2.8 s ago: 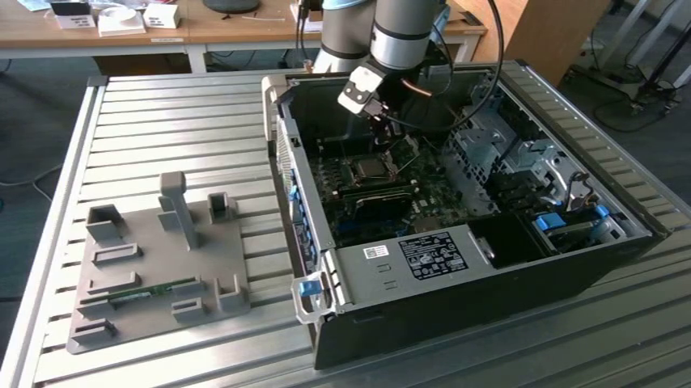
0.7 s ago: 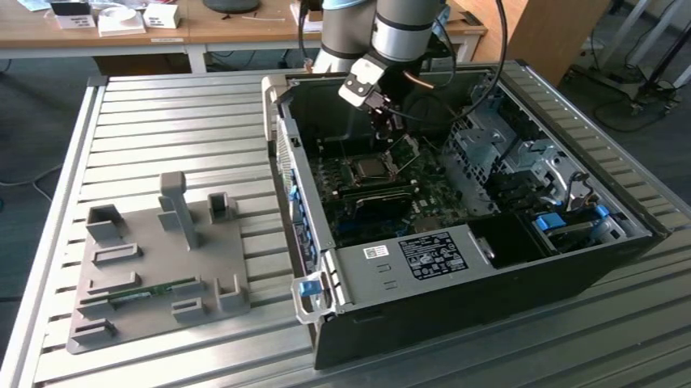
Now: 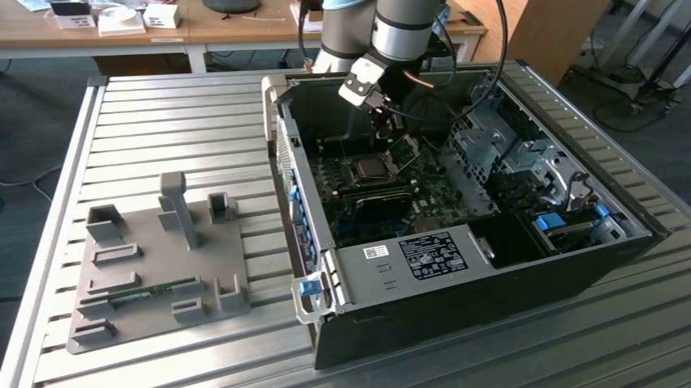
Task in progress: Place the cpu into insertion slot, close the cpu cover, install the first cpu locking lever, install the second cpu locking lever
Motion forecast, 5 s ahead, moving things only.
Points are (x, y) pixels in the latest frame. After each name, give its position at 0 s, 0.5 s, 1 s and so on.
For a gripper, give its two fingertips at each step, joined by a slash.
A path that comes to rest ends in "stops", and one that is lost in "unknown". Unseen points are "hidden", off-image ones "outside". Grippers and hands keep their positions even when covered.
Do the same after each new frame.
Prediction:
gripper: (379, 148)/(379, 147) (379, 147)/(379, 147) (382, 147)/(382, 147) (384, 147)/(384, 146) (384, 146)/(384, 146) (385, 146)/(384, 146) (385, 146)/(385, 145) (385, 145)/(385, 145) (386, 145)/(385, 145) (390, 144)/(389, 144) (395, 143)/(395, 143)

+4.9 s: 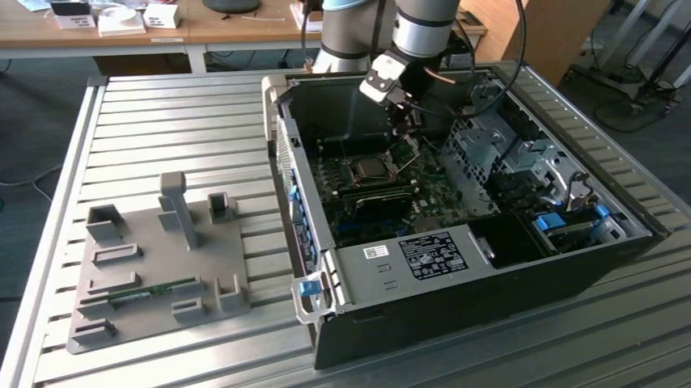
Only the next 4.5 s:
gripper: (394, 144)/(394, 143) (397, 143)/(397, 143) (398, 143)/(398, 143) (404, 142)/(404, 142) (410, 141)/(410, 141) stops

